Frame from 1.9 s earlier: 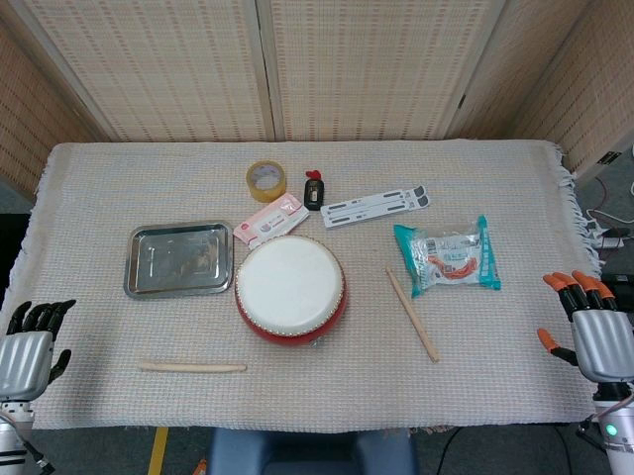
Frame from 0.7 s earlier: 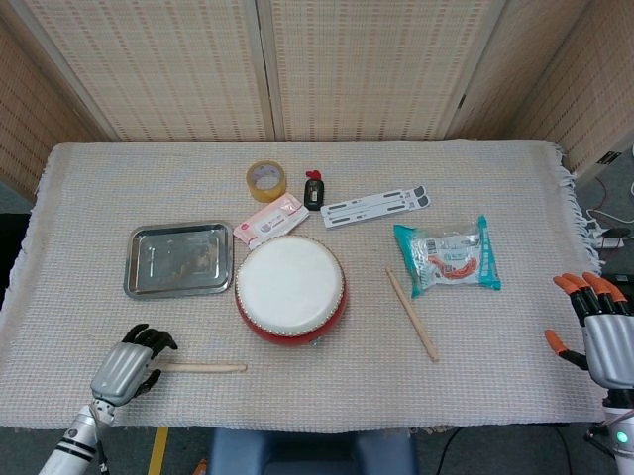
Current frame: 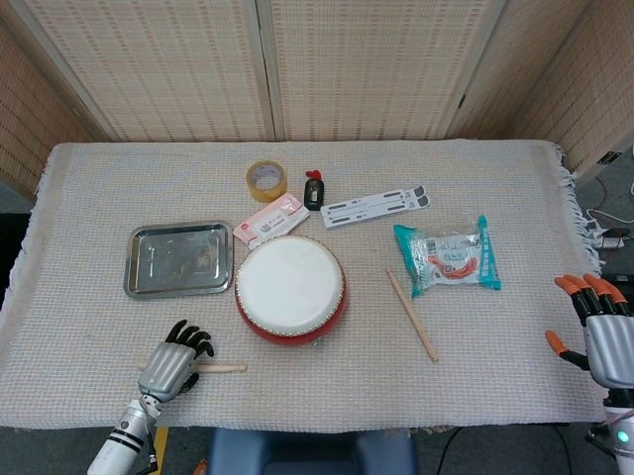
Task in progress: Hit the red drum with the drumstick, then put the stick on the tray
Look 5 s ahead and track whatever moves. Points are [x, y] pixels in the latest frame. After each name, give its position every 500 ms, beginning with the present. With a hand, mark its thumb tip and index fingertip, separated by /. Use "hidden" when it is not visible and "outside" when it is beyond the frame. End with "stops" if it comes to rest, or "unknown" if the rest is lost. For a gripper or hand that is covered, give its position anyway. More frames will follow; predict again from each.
wooden drumstick: [192, 367] [192, 366] [192, 366] [196, 362] [194, 356] [176, 342] [171, 346] [169, 335] [179, 332] [188, 329] [193, 333]
left robot hand: [196, 375]/[212, 354] [202, 373]/[217, 359] [207, 372]/[220, 361] [209, 373]/[219, 366] [207, 366]/[215, 343] [193, 351]/[203, 324] [182, 346]/[197, 321] [175, 338]/[193, 325] [198, 333]/[214, 331] [213, 334]/[223, 341] [218, 337]/[225, 349]
right robot hand: [548, 332]/[556, 279] [549, 333]/[557, 281] [549, 335]/[558, 282] [549, 335]/[557, 283] [547, 335]/[554, 282] [547, 334]/[555, 282] [552, 334]/[561, 280] [554, 333]/[564, 279] stops

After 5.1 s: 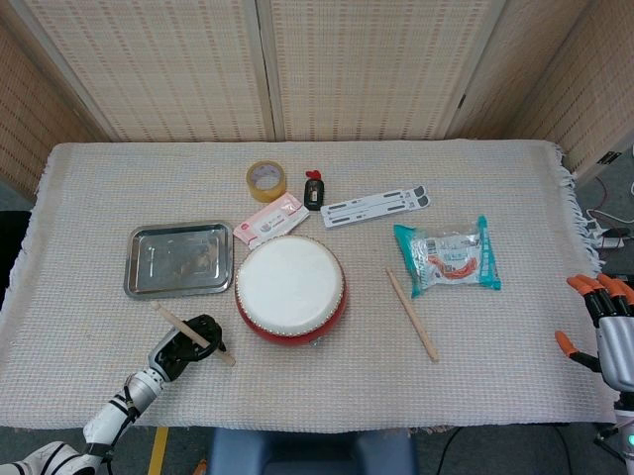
wooden drumstick: [194, 334] [197, 335] [200, 340] [203, 347] [204, 355] [202, 362] [202, 354] [189, 329] [191, 286] [223, 274] [227, 270]
left robot hand: [218, 337]/[225, 350] [221, 349]/[226, 350] [227, 358]/[223, 355] [234, 370]/[224, 364] [237, 383]/[223, 375] [236, 394]/[220, 388] [229, 372]/[216, 372] [211, 338]/[199, 341] [190, 300]/[193, 286] [217, 283]/[220, 275] [221, 280]/[224, 270]
right robot hand: [557, 332]/[568, 279] [557, 332]/[569, 279] [558, 332]/[569, 278] [558, 332]/[569, 278] [557, 332]/[569, 278] [555, 332]/[566, 278] [556, 331]/[567, 278] [557, 328]/[567, 274] [553, 318]/[562, 263] [559, 319]/[570, 264] [559, 320]/[571, 265]

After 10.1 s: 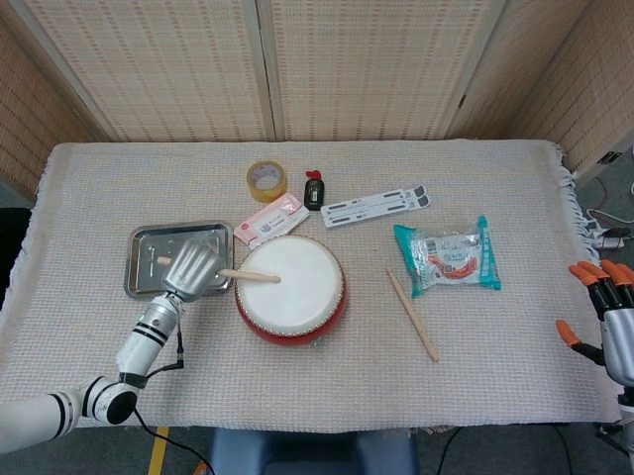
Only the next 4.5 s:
wooden drumstick: [219, 271] [219, 268] [220, 275] [184, 236] [179, 240] [181, 245] [187, 246] [195, 248] stops
left robot hand: [214, 280]/[217, 270] [214, 278]/[217, 264] [214, 283]/[217, 273] [177, 247]/[181, 232] [174, 249]/[177, 235] [177, 252]/[183, 226] [176, 251]/[189, 207] [168, 250]/[183, 202] [156, 243]/[165, 196] [115, 283]/[119, 238]
right robot hand: [558, 322]/[570, 267] [558, 322]/[570, 268] [560, 323]/[573, 268] [560, 323]/[572, 269] [559, 323]/[571, 269] [560, 323]/[572, 269] [560, 323]/[573, 269] [562, 324]/[575, 269] [563, 324]/[575, 270] [546, 329]/[553, 274]

